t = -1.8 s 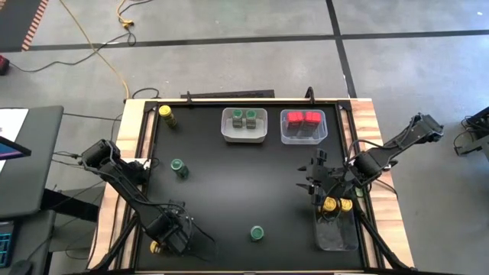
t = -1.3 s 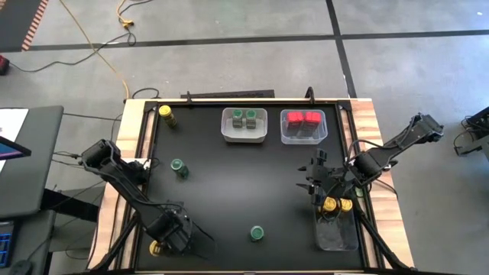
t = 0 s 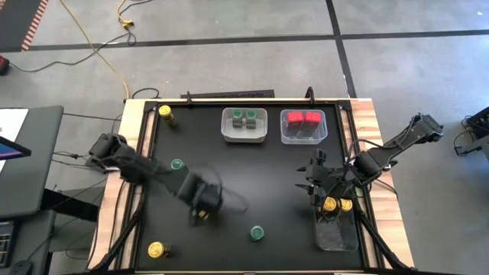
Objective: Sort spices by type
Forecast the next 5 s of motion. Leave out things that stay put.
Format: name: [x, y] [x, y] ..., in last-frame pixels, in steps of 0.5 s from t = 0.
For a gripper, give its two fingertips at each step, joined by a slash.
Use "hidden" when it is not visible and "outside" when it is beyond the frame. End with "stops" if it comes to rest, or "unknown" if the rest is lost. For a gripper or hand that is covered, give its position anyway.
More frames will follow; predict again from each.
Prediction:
robot's left gripper: [198, 200]/[198, 211] [230, 154]/[230, 165] [246, 152]/[247, 162] [246, 157]/[247, 169] [246, 154]/[248, 169] [248, 150]/[250, 167] [226, 157]/[229, 173] [205, 148]/[209, 164] [205, 139]/[208, 155] [203, 141]/[206, 157] [202, 143]/[205, 159]
robot's right gripper: [295, 186]/[297, 171] [293, 180]/[297, 166] [290, 169]/[296, 156] [290, 167]/[296, 154] [290, 167]/[296, 154] [290, 167]/[296, 155] [287, 167]/[293, 155] [282, 153]/[291, 141] [280, 147]/[291, 134] [249, 156]/[255, 140] [243, 163]/[247, 147]

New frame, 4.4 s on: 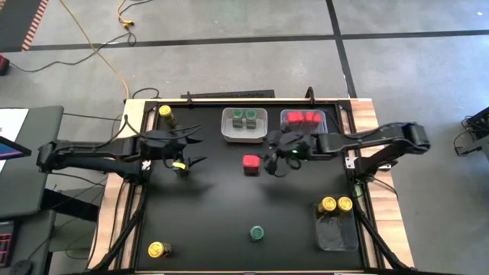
red-capped spice jar: [251, 165] [251, 165] [251, 165] [251, 165] [251, 165] [251, 165] [252, 163] [273, 148] [293, 137] [301, 135] [310, 133]
robot's right gripper: [254, 154]/[262, 139] [244, 161]/[248, 145] [245, 167]/[247, 151] [249, 170]/[251, 154] [249, 170]/[251, 156] [249, 170]/[251, 158] [251, 170]/[252, 159] [273, 154]/[274, 142] [301, 137]/[303, 126] [309, 134]/[310, 124] [311, 135]/[312, 125]

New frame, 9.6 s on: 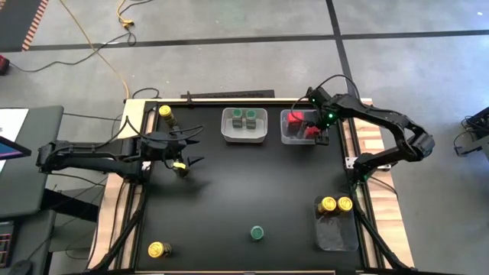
robot's left gripper: [200, 141]/[204, 156] [200, 141]/[204, 156] [200, 141]/[204, 156] [200, 142]/[205, 156] [199, 141]/[205, 154] [199, 141]/[205, 153] [199, 135]/[206, 146] [197, 130]/[205, 141] [170, 103]/[184, 109] [166, 103]/[180, 105] [162, 106]/[177, 107]
robot's right gripper: [311, 137]/[312, 125] [311, 140]/[311, 124] [313, 131]/[317, 115] [287, 126]/[298, 115] [271, 136]/[283, 122] [273, 151]/[286, 138] [276, 158]/[287, 145] [276, 157]/[284, 141] [274, 153]/[284, 139] [274, 142]/[285, 129] [275, 140]/[285, 130]

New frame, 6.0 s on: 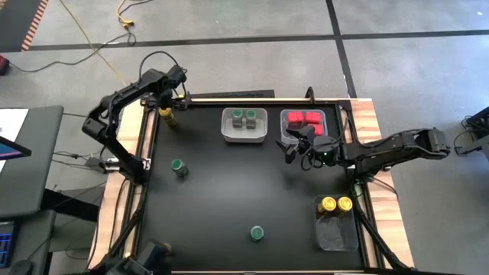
yellow-capped spice jar: [168, 117] [168, 117] [168, 117] [168, 117] [168, 117] [168, 117] [168, 117] [167, 119] [178, 129] [198, 143] [222, 159]
robot's left gripper: [159, 107]/[173, 109] [159, 109]/[173, 111] [160, 110]/[174, 111] [160, 110]/[174, 111] [160, 110]/[173, 111] [161, 111]/[173, 112] [161, 111]/[172, 112] [161, 113]/[172, 114] [168, 121]/[179, 122] [189, 137]/[199, 142] [208, 150]/[217, 158]
robot's right gripper: [275, 140]/[285, 130] [275, 141]/[285, 130] [275, 141]/[286, 131] [275, 141]/[286, 131] [275, 141]/[286, 131] [275, 141]/[286, 131] [275, 141]/[286, 131] [275, 141]/[286, 131] [275, 142]/[286, 131] [286, 146]/[296, 132] [308, 162]/[319, 147]

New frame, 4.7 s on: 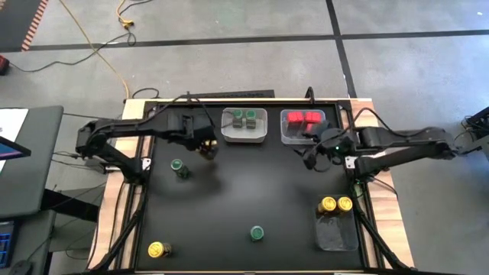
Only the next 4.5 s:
yellow-capped spice jar: [206, 149] [233, 166] [259, 182] [263, 188] [262, 191] [262, 193] [263, 193] hidden hidden [263, 193]
robot's left gripper: [197, 142]/[207, 147] [220, 154]/[228, 162] [253, 167]/[261, 177] [250, 181]/[259, 190] [253, 180]/[262, 190] [257, 181]/[268, 192] [258, 183]/[269, 195] [254, 179]/[264, 192] [257, 182]/[260, 200] [241, 180]/[244, 197]
robot's right gripper: [293, 150]/[303, 135] [317, 166]/[329, 152] [319, 171]/[329, 156] [319, 172]/[329, 155] [319, 171]/[328, 155] [319, 171]/[328, 155] [318, 172]/[327, 155] [315, 172]/[324, 155] [293, 181]/[300, 163] [276, 190]/[283, 172]

